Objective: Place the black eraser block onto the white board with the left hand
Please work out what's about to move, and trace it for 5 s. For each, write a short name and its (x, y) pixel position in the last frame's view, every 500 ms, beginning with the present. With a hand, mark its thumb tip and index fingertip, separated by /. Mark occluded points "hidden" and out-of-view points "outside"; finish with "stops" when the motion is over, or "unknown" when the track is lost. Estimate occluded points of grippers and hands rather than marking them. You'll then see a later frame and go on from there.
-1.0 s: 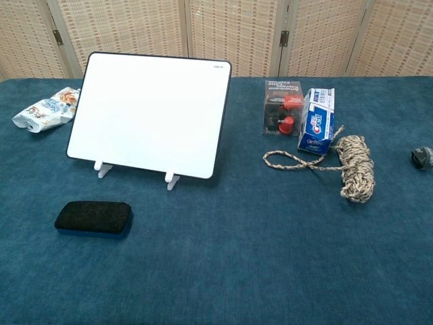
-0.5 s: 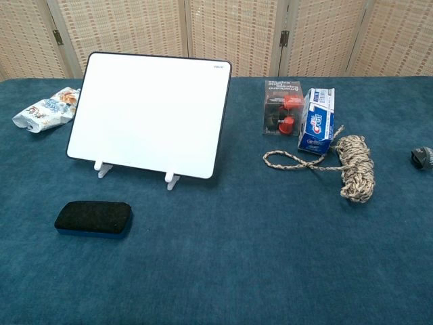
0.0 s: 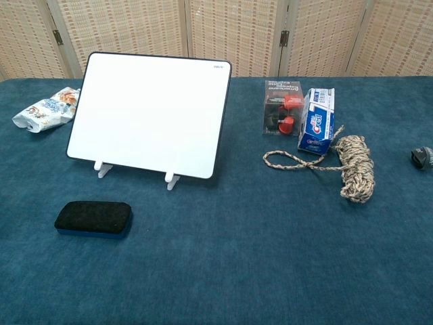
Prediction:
black and blue eraser: (94, 219) (94, 219) (94, 219) (94, 219) (94, 220) (91, 202) (100, 152) (137, 99) (150, 89) (150, 90) (152, 93)
left robot hand: outside (9, 207)/(45, 151) (51, 236)/(88, 183) (69, 237)/(98, 192) (72, 235)/(95, 199) (74, 217)/(89, 186) (85, 169)/(96, 135) (123, 116)/(131, 81) (139, 104)/(145, 74) (139, 104)/(145, 75) (140, 106)/(151, 69)

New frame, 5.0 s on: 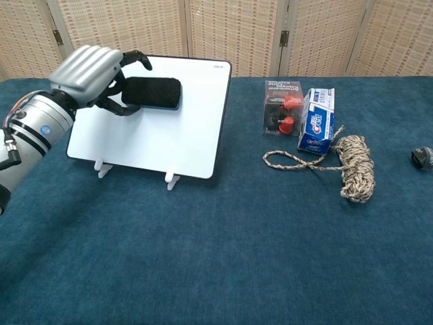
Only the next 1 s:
left robot hand: (140, 106)/(151, 69) (129, 116)/(141, 66) outside

